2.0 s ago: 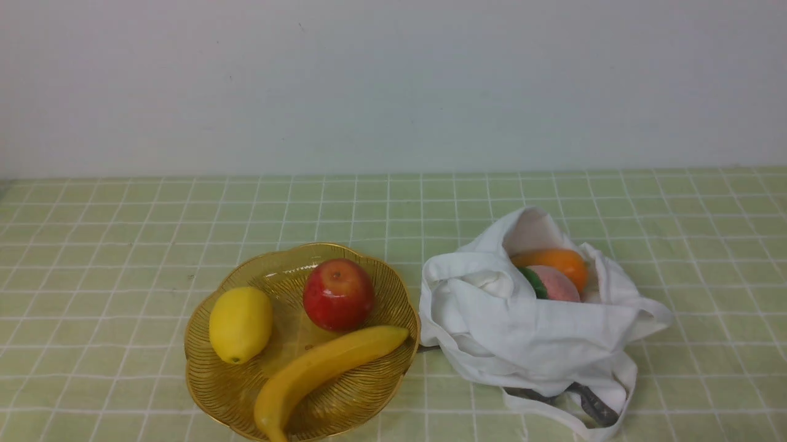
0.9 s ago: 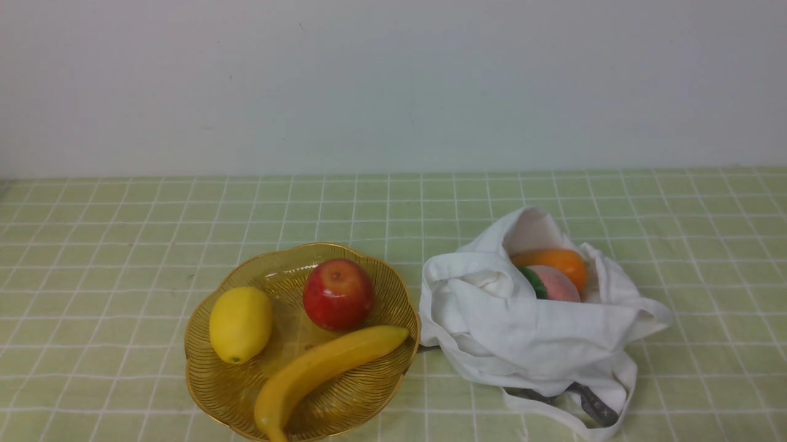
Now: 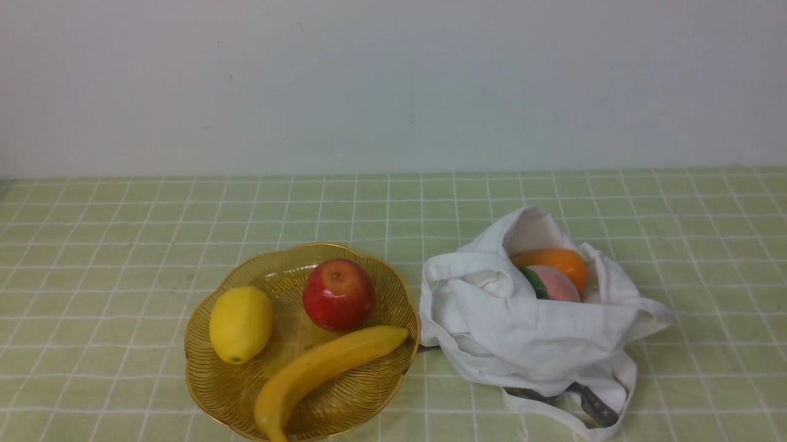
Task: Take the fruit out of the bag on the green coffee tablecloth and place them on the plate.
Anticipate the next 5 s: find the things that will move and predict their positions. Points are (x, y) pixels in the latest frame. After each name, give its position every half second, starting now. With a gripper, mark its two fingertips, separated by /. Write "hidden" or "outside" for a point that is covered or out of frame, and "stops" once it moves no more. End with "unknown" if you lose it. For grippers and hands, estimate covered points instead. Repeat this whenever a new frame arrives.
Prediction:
pink peach: (547, 296) (547, 296) (547, 296) (547, 296) (546, 306) (545, 304) (546, 306) (546, 320) (554, 317) (561, 262) (442, 267)
orange mango: (550, 271) (550, 271) (550, 271) (550, 271) (543, 280) (541, 281) (541, 281) (542, 286) (546, 293) stops
robot's right gripper: outside (709, 201)/(709, 201) (575, 231)/(584, 228) (538, 255)/(578, 246) (532, 284)/(569, 270) (566, 281)/(566, 281) (539, 277)/(559, 268) (517, 307)/(560, 290) (520, 334)/(558, 315) (568, 256)/(613, 230) (388, 230)/(432, 198)

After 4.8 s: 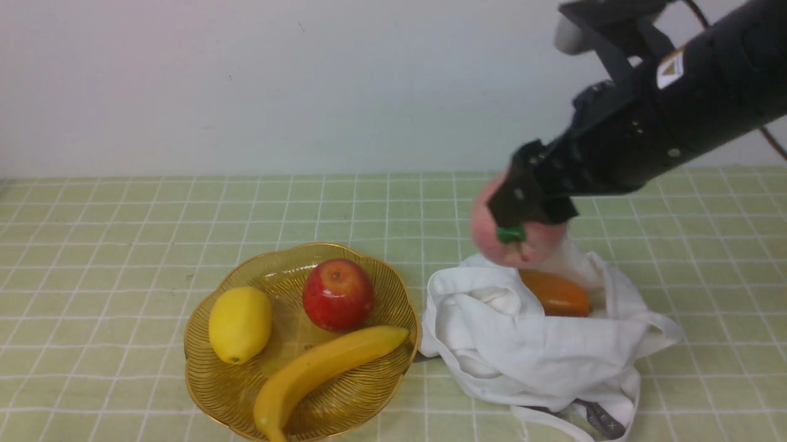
pink peach: (519, 221) (327, 336) (325, 352) (323, 368) (321, 384) stops
robot's right gripper: (505, 212)/(552, 187) (310, 326)/(352, 294) (317, 372)/(357, 340) (354, 314)/(402, 271) (755, 90)/(757, 90) outside outside outside outside outside outside

